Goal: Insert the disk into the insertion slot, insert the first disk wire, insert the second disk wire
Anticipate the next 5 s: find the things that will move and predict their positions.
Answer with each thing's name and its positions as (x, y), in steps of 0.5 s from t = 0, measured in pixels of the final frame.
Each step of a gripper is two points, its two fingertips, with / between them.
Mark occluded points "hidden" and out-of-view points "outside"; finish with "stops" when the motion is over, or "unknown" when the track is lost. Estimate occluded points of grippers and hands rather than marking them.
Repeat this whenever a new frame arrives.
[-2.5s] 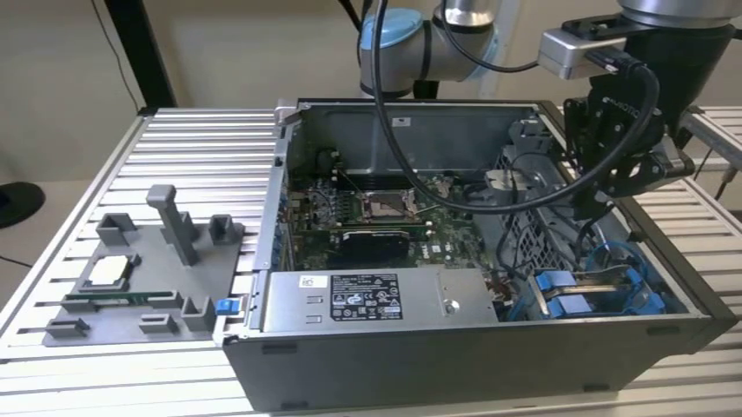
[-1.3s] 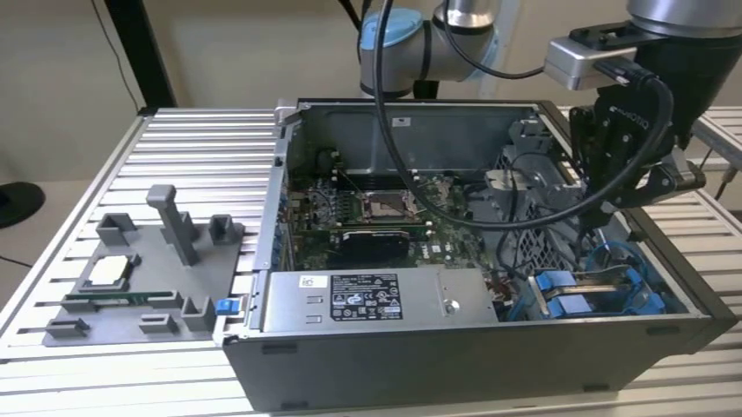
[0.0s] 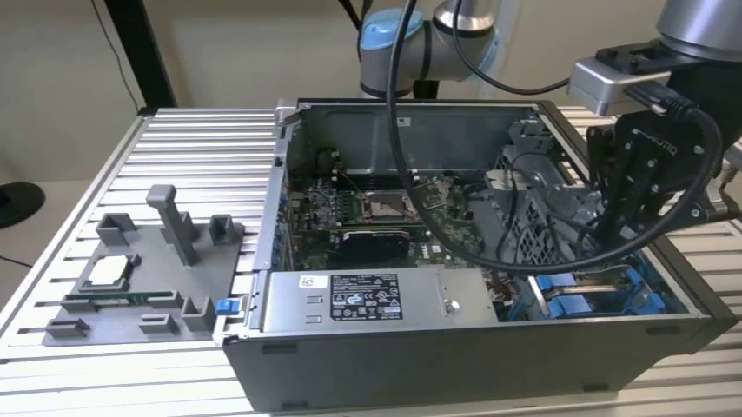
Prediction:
gripper: (614, 241)/(614, 241) (621, 245)/(621, 245) (625, 246)/(625, 246) (626, 246)/(626, 246) (626, 246)/(626, 246) (625, 245)/(625, 245) (625, 242)/(625, 242) (631, 246)/(631, 246) (633, 251)/(633, 251) (632, 256)/(632, 256) (632, 259)/(632, 259)

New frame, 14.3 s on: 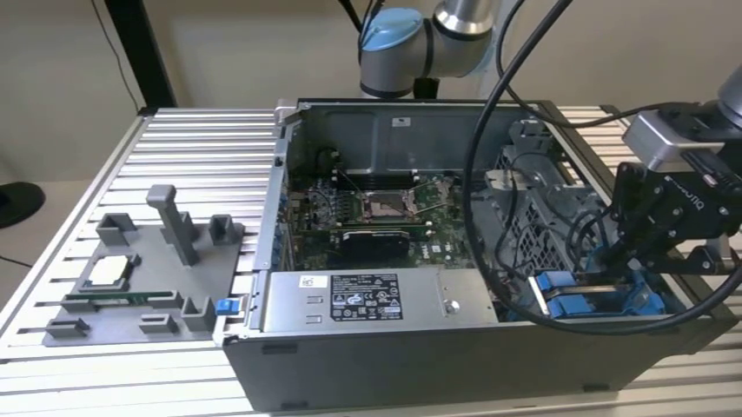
gripper: (618, 267)/(618, 267) (618, 268)/(618, 268) (617, 269)/(617, 269) (616, 269)/(616, 269) (616, 269)/(616, 269) (615, 270)/(615, 270) (615, 270)/(615, 270) (619, 265)/(619, 265) (629, 252)/(629, 252) (635, 244)/(635, 244) (635, 244)/(635, 244)

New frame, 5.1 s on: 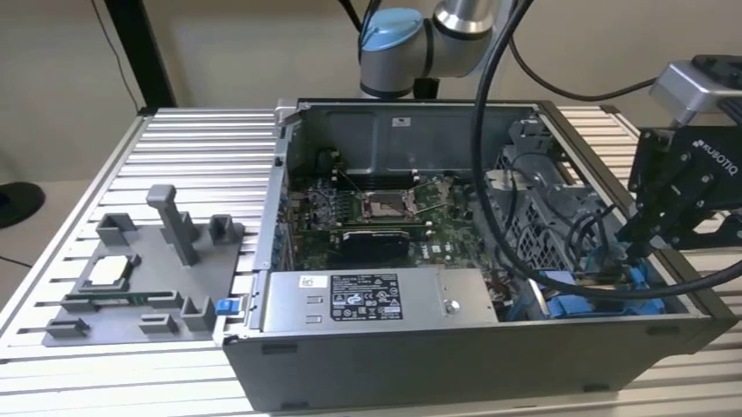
gripper: (636, 244)/(636, 244) (639, 241)/(639, 241) (625, 200)/(679, 269) (633, 200)/(688, 268) (638, 197)/(694, 266) (638, 194)/(691, 263) (637, 192)/(687, 262) (638, 192)/(685, 261) (640, 192)/(683, 262) stops

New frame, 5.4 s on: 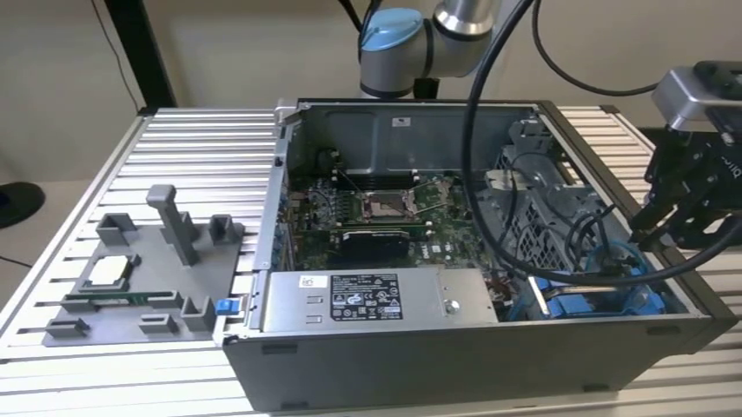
gripper: (640, 195)/(676, 265) (641, 195)/(673, 265) (646, 235)/(646, 235) (645, 233)/(645, 233) (645, 231)/(645, 231) (645, 230)/(645, 230) (646, 227)/(646, 227) (645, 225)/(645, 225) (642, 224)/(642, 224) (636, 223)/(636, 223) (629, 223)/(629, 223)

